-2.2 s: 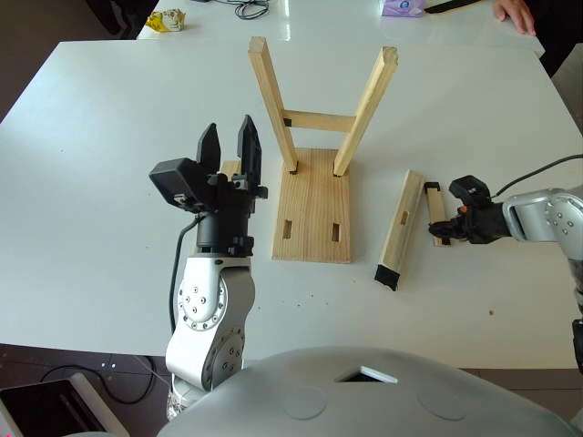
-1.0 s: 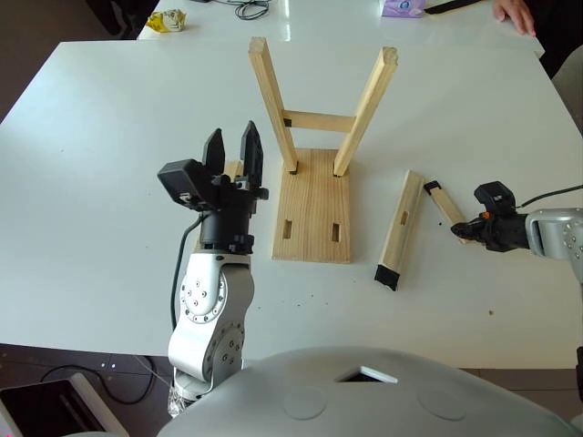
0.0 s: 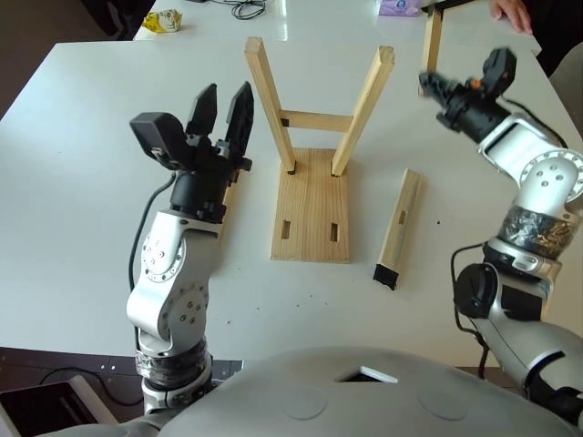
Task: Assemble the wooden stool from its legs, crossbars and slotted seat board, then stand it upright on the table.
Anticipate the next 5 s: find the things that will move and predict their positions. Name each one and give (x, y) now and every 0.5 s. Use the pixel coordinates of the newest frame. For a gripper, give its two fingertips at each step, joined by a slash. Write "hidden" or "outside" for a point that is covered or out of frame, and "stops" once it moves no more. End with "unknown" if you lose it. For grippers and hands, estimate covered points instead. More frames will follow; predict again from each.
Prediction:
short wooden crossbar with black taped ends: (431, 47) (369, 21) (339, 9) (326, 28) (315, 48) (308, 60) (290, 87) (254, 141) (221, 179) (212, 204) (219, 208)
slotted wooden leg with black taped end: (215, 218) (215, 218) (215, 218) (215, 218) (215, 218) (215, 218) (215, 218) (215, 218) (215, 218) (223, 218) (234, 218)
left gripper: (214, 84)/(248, 81) (201, 31)/(242, 30) (235, 0)/(280, 0) (262, 2)/(306, 16) (287, 5)/(318, 24) (300, 12)/(310, 27) (284, 52)/(298, 68) (253, 121)/(267, 138) (222, 164)/(232, 182) (214, 191)/(222, 208) (221, 194)/(229, 210)
right gripper: (423, 74)/(420, 81) (368, 31)/(361, 39) (349, 13)/(341, 32) (344, 40)/(342, 67) (340, 68)/(341, 98) (336, 86)/(337, 114) (346, 66)/(350, 96) (376, 33)/(377, 65) (401, 35)/(392, 65) (411, 39)/(396, 68) (409, 45)/(394, 73)

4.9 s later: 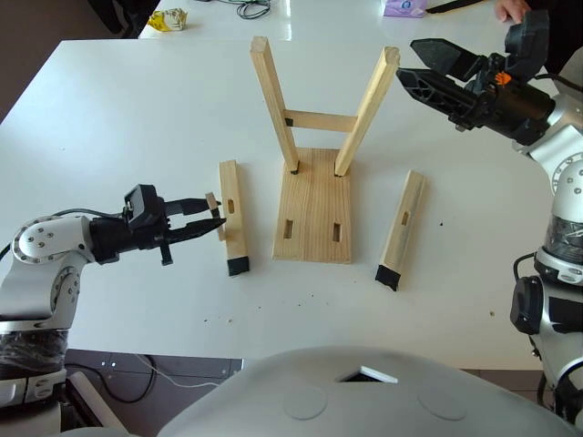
short wooden crossbar with black taped ends: (217, 217) (218, 186) (216, 187) (225, 196) (232, 196) (237, 195) (240, 195) (238, 193) (233, 194) (233, 198) (229, 201)
slotted wooden leg with black taped end: (233, 218) (235, 218) (235, 218) (236, 218) (237, 218) (240, 220) (243, 223) stops
left gripper: (220, 203)/(227, 219) (218, 172)/(229, 187) (215, 174)/(226, 188) (224, 184)/(234, 200) (231, 183)/(242, 200) (235, 183)/(247, 199) (238, 182)/(251, 198) (236, 181)/(249, 196) (232, 181)/(244, 195) (232, 186)/(244, 200) (226, 187)/(239, 201)
right gripper: (410, 44)/(395, 72) (401, 47)/(389, 74) (392, 47)/(381, 72) (388, 49)/(378, 74) (385, 52)/(375, 77) (383, 57)/(374, 82) (381, 65)/(373, 89) (380, 71)/(373, 95) (380, 69)/(373, 92) (380, 65)/(374, 88) (379, 65)/(374, 87)

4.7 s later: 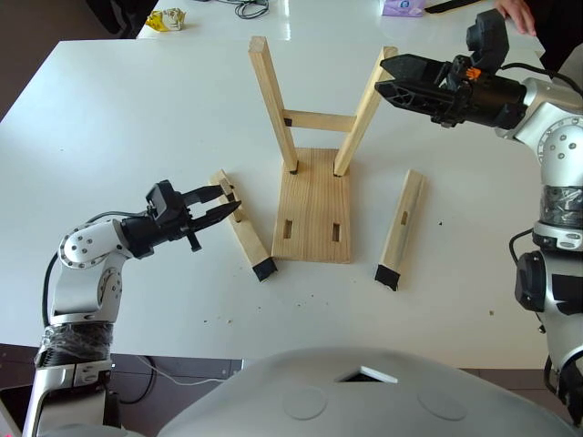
short wooden crossbar with black taped ends: (231, 200) (227, 201) (225, 203) (225, 208) (220, 208) (211, 202) (205, 200) stops
slotted wooden leg with black taped end: (242, 225) (239, 226) (238, 228) (239, 231) (236, 231) (229, 227) stops
left gripper: (230, 188)/(241, 202) (224, 187)/(237, 200) (221, 189)/(235, 201) (220, 196)/(235, 207) (213, 195)/(230, 205) (205, 196)/(224, 205) (201, 191)/(221, 203) (200, 180)/(220, 199) (146, 125)/(179, 139) (163, 98)/(197, 105) (166, 110)/(200, 116)
right gripper: (380, 63)/(374, 86) (378, 66)/(373, 88) (375, 69)/(370, 90) (368, 71)/(363, 91) (366, 67)/(361, 86) (366, 67)/(360, 86) (369, 81)/(362, 98) (376, 101)/(366, 116) (382, 98)/(371, 111) (366, 94)/(355, 107) (367, 95)/(355, 107)

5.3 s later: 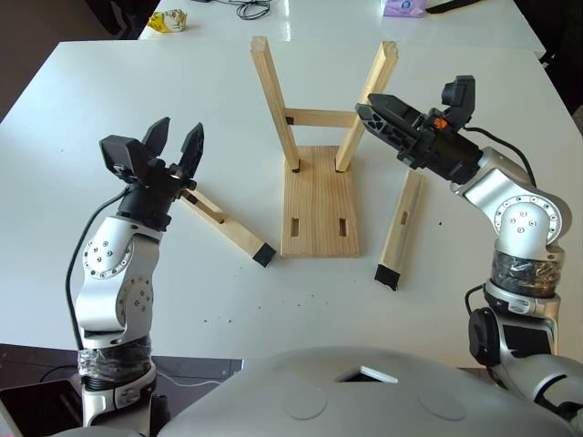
short wooden crossbar with black taped ends: (202, 203) (205, 205) (205, 205) (205, 205) (205, 205) (205, 205) (205, 205) (208, 202) (206, 209) (190, 200) (178, 170)
slotted wooden leg with black taped end: (226, 224) (228, 226) (228, 226) (228, 226) (228, 226) (228, 226) (228, 226) (227, 226) (228, 225) (218, 220) (207, 199)
left gripper: (169, 117)/(201, 123) (115, 57)/(156, 60) (202, 156)/(231, 153) (240, 215)/(264, 204) (224, 220)/(245, 206) (227, 233)/(244, 217) (229, 239)/(244, 219) (236, 244)/(250, 227) (239, 250)/(255, 234) (221, 245)/(239, 232) (200, 220)/(219, 208)
right gripper: (368, 96)/(355, 106) (368, 96)/(355, 106) (393, 83)/(378, 90) (394, 72)/(376, 77) (368, 75)/(352, 81) (345, 83)/(331, 90) (329, 88)/(316, 96) (333, 88)/(320, 94) (342, 90)/(328, 95) (353, 92)/(337, 95) (361, 88)/(345, 88)

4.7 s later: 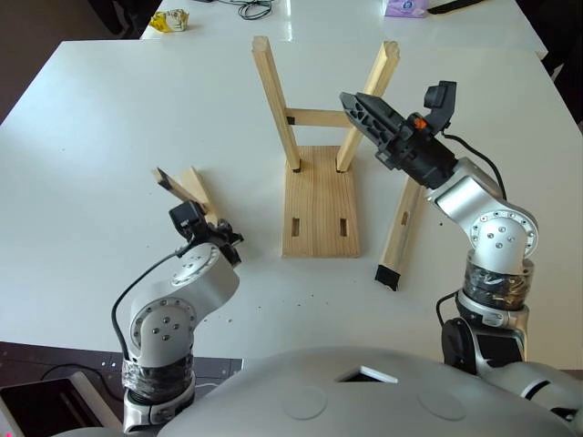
short wooden crossbar with black taped ends: (180, 191) (176, 156) (90, 25) hidden hidden hidden hidden hidden (316, 28) (320, 90) (323, 152)
slotted wooden leg with black taped end: (210, 217) (205, 188) (164, 60) (168, 9) (258, 18) (297, 25) (315, 33) (325, 39) (336, 57) (367, 98) (399, 139)
left gripper: (209, 240)/(227, 229) (195, 206)/(214, 194) (151, 91)/(174, 76) (123, 0)/(162, 0) (232, 0)/(269, 0) (276, 0)/(303, 17) (291, 23)/(315, 47) (298, 40)/(318, 69) (265, 55)/(284, 77) (191, 81)/(210, 83) (118, 107)/(137, 88)
right gripper: (357, 93)/(341, 94) (364, 85)/(348, 84) (363, 62)/(346, 66) (353, 0)/(332, 0) (369, 0)/(351, 0) (366, 0)/(353, 0) (371, 0)/(360, 0) (366, 0)/(359, 0) (357, 18)/(353, 23) (361, 64)/(359, 80) (364, 110)/(364, 137)

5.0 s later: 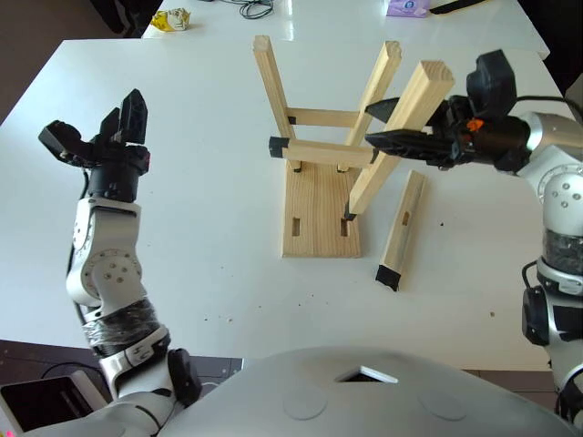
short wooden crossbar with black taped ends: (323, 152) (319, 173) (317, 185) (316, 188) (313, 194) (310, 204) (308, 215) (309, 212) (311, 206) stops
slotted wooden leg with black taped end: (399, 139) (393, 161) (386, 177) (381, 182) (377, 187) (375, 198) (372, 208) (373, 206) (374, 200) stops
wooden stool seat with two legs and crossbar attached: (321, 159) (321, 159) (320, 158) (319, 157) (318, 159) (314, 163) (311, 168) (312, 167) (313, 163) stops
left gripper: (118, 107)/(137, 88) (117, 107)/(134, 83) (117, 100)/(133, 73) (122, 93)/(140, 67) (132, 102)/(150, 78) (139, 111)/(159, 87) (146, 120)/(168, 97) (143, 122)/(165, 100) (136, 121)/(160, 101) (108, 174)/(130, 151) (75, 223)/(94, 194)
right gripper: (364, 110)/(364, 137) (359, 135)/(358, 166) (354, 152)/(353, 186) (351, 158)/(348, 190) (347, 165)/(346, 196) (344, 178)/(344, 209) (341, 191)/(343, 222) (348, 191)/(346, 227) (356, 187)/(351, 230) (390, 171)/(380, 210) (425, 169)/(403, 193)

